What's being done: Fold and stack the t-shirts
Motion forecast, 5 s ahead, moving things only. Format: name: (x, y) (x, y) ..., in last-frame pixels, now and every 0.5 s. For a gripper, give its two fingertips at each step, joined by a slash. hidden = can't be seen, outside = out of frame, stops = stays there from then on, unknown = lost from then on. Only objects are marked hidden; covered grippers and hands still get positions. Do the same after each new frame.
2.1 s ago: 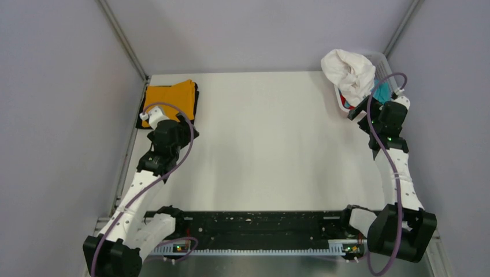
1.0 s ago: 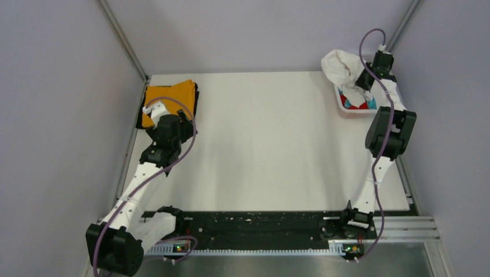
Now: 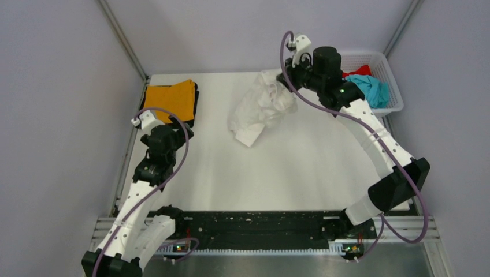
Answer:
white t-shirt: (263, 106) (272, 126) (276, 135) (276, 135) (277, 135) (272, 124) (263, 111) (280, 149) (274, 151) stops
robot's left gripper: (168, 138)/(186, 125) (191, 145)/(208, 135) (215, 134)/(230, 124) (232, 122)/(234, 121) (227, 121)/(227, 121) (200, 89)/(200, 89) (151, 92)/(151, 92) (183, 90)/(183, 90) (201, 118)/(217, 108) (186, 132)/(203, 120) (179, 169)/(194, 157)
robot's right gripper: (279, 76)/(279, 76) (319, 130)/(343, 134) (305, 140)/(326, 142) (300, 140)/(313, 141) (315, 131)/(315, 131) (334, 90)/(335, 90) (379, 68)/(380, 68) (362, 65)/(363, 65) (308, 106)/(325, 105) (306, 98)/(328, 100) (304, 114)/(324, 118)

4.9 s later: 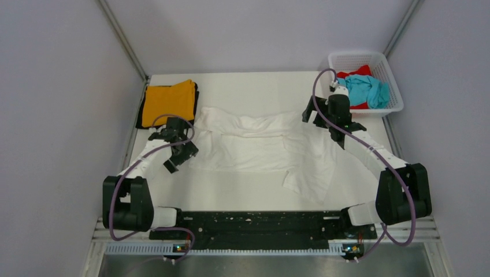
white t-shirt: (273, 150) (273, 150) (273, 150) (273, 150) (273, 150) (273, 150) (273, 150) (267, 141) (255, 118) (289, 103) (282, 136)
robot's left gripper: (178, 169)/(193, 156) (186, 172)/(196, 164) (192, 166)/(195, 163) (194, 163)/(194, 163) (194, 163)/(194, 163) (193, 162)/(193, 162) (192, 162)/(192, 162) (190, 153)/(190, 153) (168, 95)/(168, 95) (132, 79)/(132, 79) (118, 88)/(118, 88)
robot's right gripper: (305, 113)/(325, 118) (304, 114)/(324, 119) (304, 114)/(324, 118) (306, 129)/(327, 133) (308, 184)/(330, 189) (311, 197)/(328, 204) (315, 199)/(317, 200) (318, 166)/(318, 166) (359, 80)/(359, 80) (425, 32)/(425, 32) (456, 42)/(457, 42)

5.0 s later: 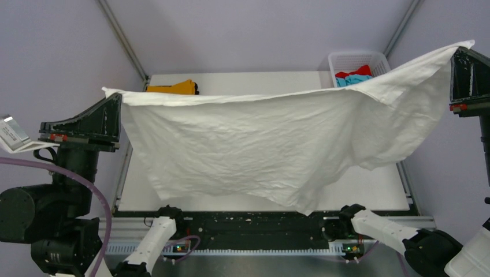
white t-shirt: (282, 136) (265, 155) (268, 167) (266, 160) (266, 155) (266, 155) (266, 155) (266, 154) stops
robot's left gripper: (116, 90)/(116, 90) (179, 88)/(179, 88) (202, 115)/(202, 115) (203, 101)/(203, 101) (199, 94)/(210, 83) (208, 106)/(225, 96) (210, 139)/(227, 130) (209, 139)/(226, 130) (209, 139)/(226, 130) (208, 123)/(226, 115) (209, 118)/(226, 111)
robot's right gripper: (458, 43)/(459, 43) (365, 56)/(366, 57) (335, 93)/(335, 93) (327, 90)/(327, 91) (309, 78)/(328, 82) (294, 101)/(313, 106) (284, 103)/(301, 110) (279, 92)/(294, 99) (268, 76)/(285, 80) (290, 102)/(308, 107) (299, 106)/(318, 111)

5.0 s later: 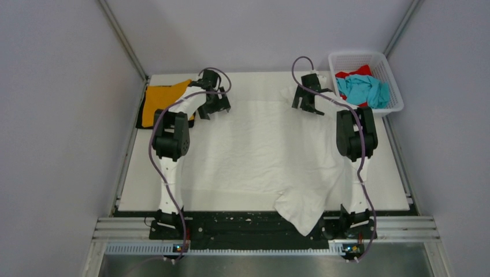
white t-shirt: (266, 150) (269, 134) stops
robot's left gripper: (209, 119)/(226, 112) (212, 106)/(227, 96) (213, 104)/(227, 94) (193, 134)/(210, 122) (181, 173)/(194, 161) (184, 173)/(191, 165) (187, 171)/(190, 167) (190, 167)/(190, 167) stops
robot's right gripper: (298, 108)/(317, 112) (301, 94)/(319, 99) (298, 89)/(316, 92) (303, 95)/(324, 98) (302, 112)/(322, 116) (301, 111)/(322, 116) (304, 116)/(324, 121) (303, 129)/(324, 133) (297, 184)/(317, 180) (301, 205)/(312, 203) (310, 205)/(311, 205)

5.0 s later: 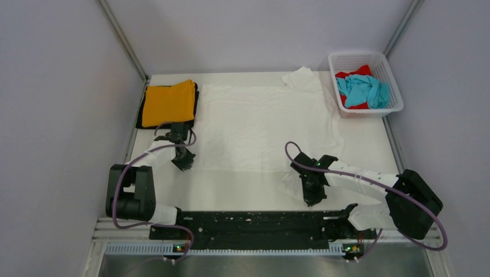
white t-shirt: (269, 133) (269, 143) (269, 137) (268, 131) (268, 128) (268, 127) (268, 126) (268, 129) (268, 137) (269, 159) (269, 166)
robot's left gripper: (190, 167)/(190, 167) (189, 182)/(189, 182) (191, 171)/(191, 171) (194, 154)/(194, 154) (192, 144)/(192, 144) (192, 138)/(192, 138) (185, 139)/(200, 126) (203, 141)/(219, 129) (201, 157)/(217, 145) (201, 182)/(216, 168) (199, 194)/(213, 177)
robot's right gripper: (310, 204)/(310, 204) (314, 217)/(314, 217) (307, 190)/(308, 190) (309, 153)/(309, 153) (313, 136)/(313, 136) (313, 126)/(313, 126) (305, 120)/(322, 122) (294, 131)/(314, 135) (295, 148)/(315, 152) (299, 172)/(319, 178) (301, 178)/(322, 185)

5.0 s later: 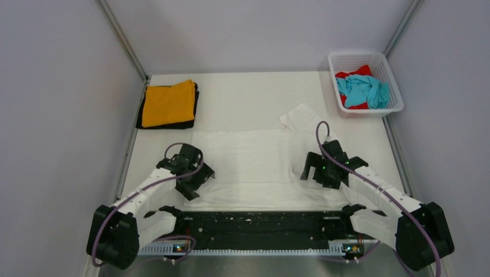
robot's left gripper: (198, 195)/(213, 178) (190, 161)/(206, 146) (186, 135)/(197, 127) (190, 135)/(197, 130) (192, 136)/(195, 134) (194, 137)/(194, 137) (196, 136)/(196, 136) (198, 136)/(198, 136) (198, 135)/(198, 135) (198, 134)/(198, 134) (196, 143)/(196, 143)
robot's right gripper: (302, 178)/(323, 184) (304, 141)/(326, 147) (310, 128)/(332, 135) (311, 129)/(333, 136) (312, 129)/(334, 136) (306, 123)/(328, 128) (291, 98)/(307, 100) (294, 106)/(306, 107) (302, 109)/(302, 109) (305, 111)/(305, 111) (314, 128)/(315, 128)

